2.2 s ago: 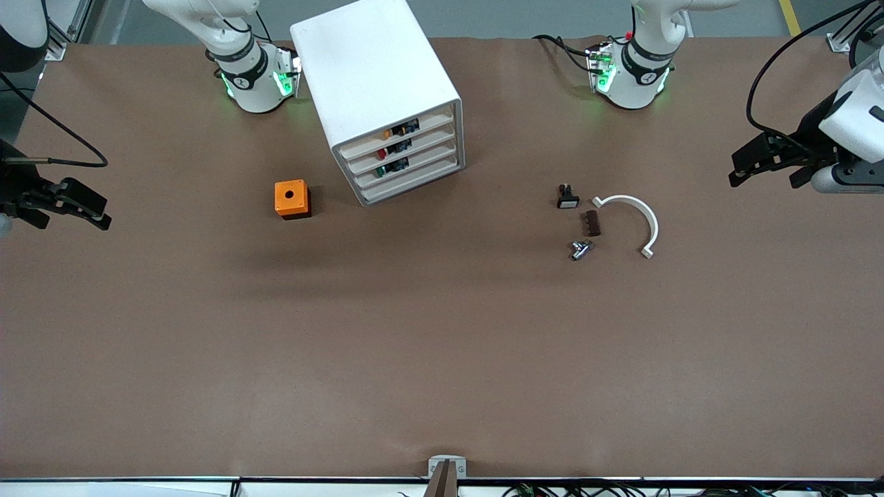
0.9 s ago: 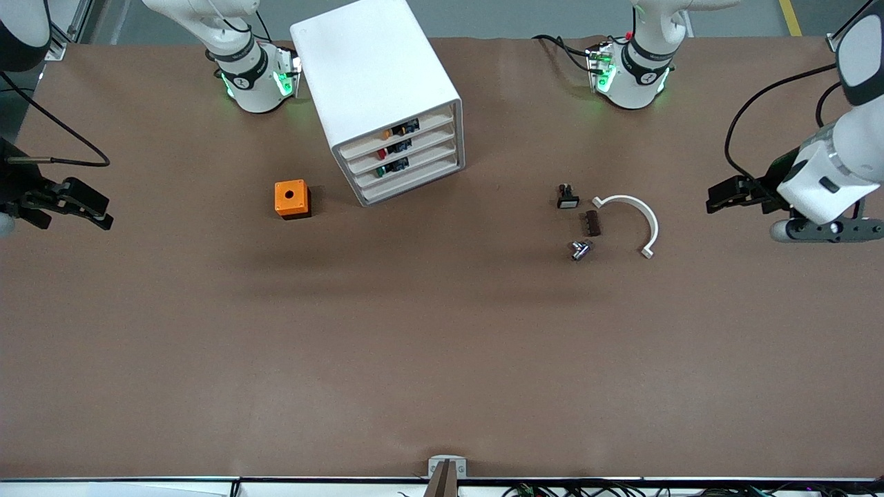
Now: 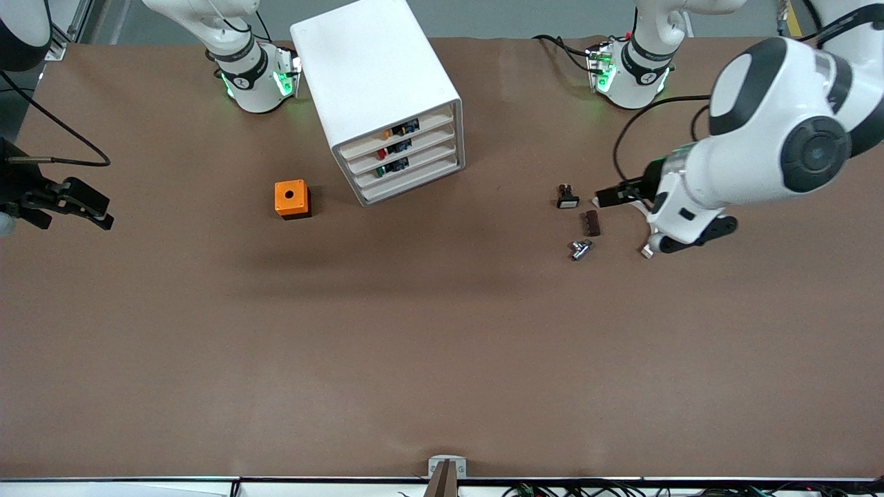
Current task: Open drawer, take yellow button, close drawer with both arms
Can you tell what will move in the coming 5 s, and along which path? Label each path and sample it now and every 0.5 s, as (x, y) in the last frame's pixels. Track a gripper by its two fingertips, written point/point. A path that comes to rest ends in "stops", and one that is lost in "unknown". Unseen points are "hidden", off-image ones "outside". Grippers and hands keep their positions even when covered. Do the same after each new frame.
white drawer: (380, 90) (380, 90) (380, 90) (380, 90) (380, 90) (380, 90) (380, 90) (380, 90) (380, 90) (384, 102) (392, 122)
yellow push button: (401, 130) (401, 130) (401, 130) (401, 130) (401, 130) (401, 130) (401, 130) (401, 130) (401, 130) (405, 140) (412, 156)
robot's left gripper: (601, 197)/(645, 184) (522, 200)/(554, 168) (483, 207)/(501, 168) (466, 190)/(473, 155) (445, 159)/(448, 127) (437, 144)/(439, 119) (432, 125)/(434, 107) (430, 116)/(431, 111) (431, 115)/(431, 111) (436, 127)/(436, 124) (451, 170)/(451, 165)
robot's right gripper: (51, 224)/(109, 225) (51, 224)/(108, 224) (52, 223)/(109, 224) (52, 223)/(109, 224) (53, 222)/(110, 223) (53, 222)/(110, 223) (55, 222)/(113, 223) (77, 219)/(131, 224) (111, 211)/(159, 226) (167, 197)/(214, 214) (225, 205)/(269, 221)

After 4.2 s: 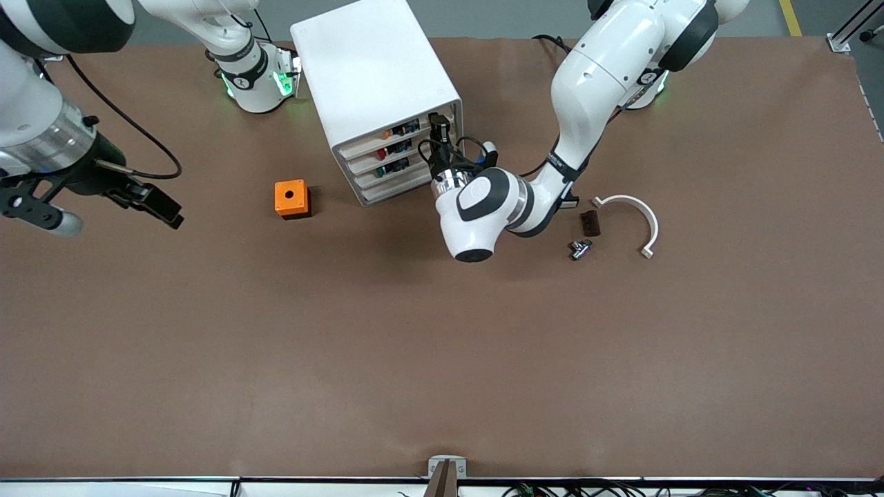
white drawer: (380, 90) (387, 110) (395, 129) (402, 149) stops
yellow push button: (401, 130) (407, 146) (414, 162) (421, 178) (421, 178) (421, 178) (421, 178) (421, 178) (421, 179) (412, 184) (361, 200)
robot's left gripper: (431, 116)/(431, 112) (442, 146)/(442, 142) (452, 174)/(452, 168) (452, 188)/(455, 168) (452, 204)/(470, 171) (458, 210)/(487, 181) (476, 262)/(507, 238) (489, 274)/(528, 257) (498, 297)/(535, 274) (500, 300)/(537, 276) (492, 298)/(529, 274)
robot's right gripper: (130, 205)/(176, 223) (193, 199)/(240, 214) (243, 205)/(286, 223) (308, 181)/(346, 205) (354, 177)/(385, 207) (387, 165)/(414, 195) (405, 155)/(431, 185) (414, 156)/(437, 184) (421, 166)/(431, 179) (418, 170)/(429, 183) (373, 185)/(386, 198)

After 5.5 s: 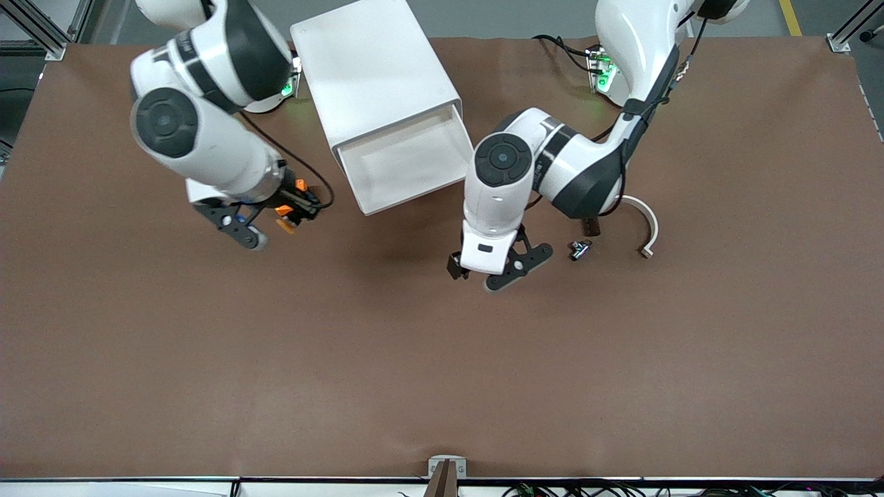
white drawer: (402, 149) (402, 149) (402, 148) (397, 134) (390, 117) (383, 98) (381, 92) stops
yellow push button: (293, 217) (206, 247) (145, 276) (143, 296) (145, 313) (161, 319) (168, 320) stops
robot's left gripper: (464, 274)/(500, 252) (438, 249)/(476, 231) (415, 221)/(453, 205) (403, 199)/(439, 181) (389, 177)/(424, 158) (381, 159)/(414, 139) (382, 160)/(415, 139) (403, 190)/(439, 171) (496, 210)/(539, 199) (627, 223)/(672, 214) (696, 222)/(745, 217)
robot's right gripper: (299, 198)/(315, 209) (207, 227)/(225, 234) (146, 258)/(164, 262) (140, 284)/(157, 286) (142, 299)/(158, 300) (156, 308)/(172, 309) (165, 310)/(180, 311) (156, 312)/(187, 314) (142, 315)/(179, 314) (120, 295)/(163, 294) (92, 253)/(144, 250)

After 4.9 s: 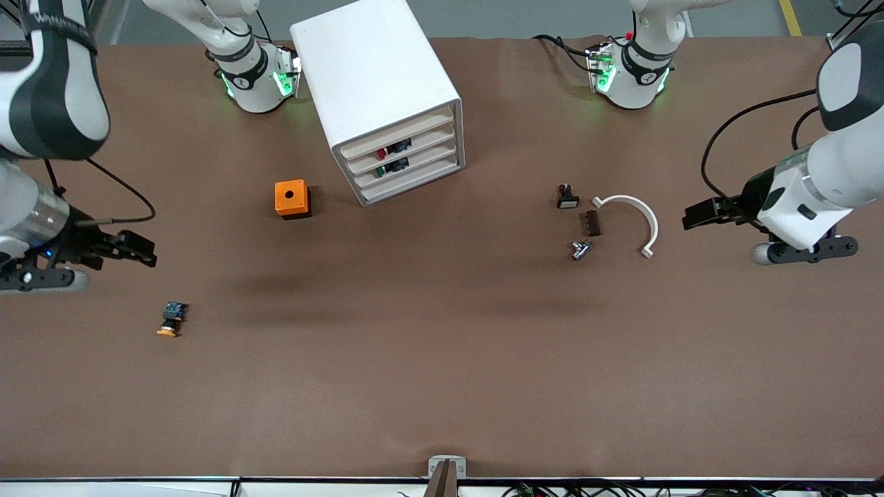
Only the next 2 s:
robot's left gripper: (684, 225)/(731, 220) (727, 209)/(779, 206) (725, 200)/(778, 199) (723, 197)/(777, 196) (726, 194)/(781, 192)
robot's right gripper: (104, 266)/(153, 264) (72, 232)/(127, 230) (50, 205)/(107, 204) stops

